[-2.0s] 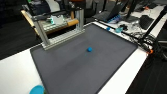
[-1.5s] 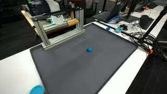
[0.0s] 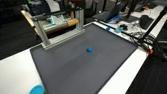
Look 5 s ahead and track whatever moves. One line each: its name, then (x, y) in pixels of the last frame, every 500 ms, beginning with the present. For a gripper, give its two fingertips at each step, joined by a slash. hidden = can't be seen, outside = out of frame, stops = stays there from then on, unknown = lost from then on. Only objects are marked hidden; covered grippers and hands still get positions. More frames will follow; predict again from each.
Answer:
gripper: outside outside (66, 1)/outside (67, 3)/(77, 2) (67, 4)/(76, 3) (67, 5)/(76, 3) (68, 7)/(77, 5) (68, 7)/(77, 5) (68, 7)/(77, 5) (69, 8)/(76, 6) (67, 8)/(75, 6)

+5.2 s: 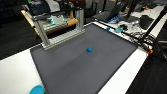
wooden roller with handle: (72, 20) (72, 20) (72, 20) (72, 20) (73, 20) (74, 20) (76, 21) (77, 22) (80, 26) (85, 34) (90, 38)
gripper: (67, 8)/(75, 6) (69, 8)/(74, 7) (68, 8)/(74, 7) (69, 8)/(73, 7) (69, 8)/(74, 6) (69, 8)/(73, 6) (72, 7)/(77, 6) (74, 6)/(80, 5) (76, 10)/(82, 10) (80, 21)/(86, 20) (89, 25)/(94, 23)

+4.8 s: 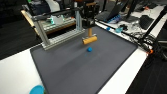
wooden roller with handle: (90, 37) (91, 40) (89, 42) (89, 43) (90, 42) (90, 42) (89, 44) (89, 43) (90, 43) (90, 44) (90, 45)
gripper: (87, 24)/(92, 23) (88, 27)/(94, 26) (86, 31)/(91, 29) (87, 33)/(91, 31) (88, 31)/(93, 29) (88, 30)/(93, 29) (86, 33)/(91, 31) (87, 32)/(92, 31) (89, 31)/(94, 30) (88, 33)/(93, 31) (88, 34)/(93, 33)

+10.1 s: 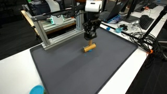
wooden roller with handle: (90, 46) (90, 47) (89, 46) (90, 45) (91, 46) (94, 48) (92, 46) (90, 44) stops
gripper: (89, 36)/(93, 34) (89, 36)/(93, 35) (88, 36)/(93, 34) (88, 36)/(93, 34) (90, 36)/(94, 34) (92, 38)/(96, 36) (91, 36)/(95, 34) (88, 35)/(93, 33) (88, 35)/(92, 33) (89, 34)/(93, 32) (88, 36)/(93, 34)

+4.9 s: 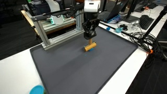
wooden roller with handle: (90, 45) (89, 46) (90, 46) (91, 46) (90, 46) (89, 45) (87, 44) (90, 38) (90, 36) (90, 39) (92, 39)
gripper: (88, 35)/(93, 33) (86, 36)/(91, 35) (88, 36)/(93, 35) (90, 33)/(95, 31) (89, 37)/(93, 35) (87, 35)/(91, 33) (86, 36)/(90, 34) (90, 27)/(93, 25) (92, 23)/(93, 20) (92, 25)/(93, 22) (94, 25)/(93, 22)

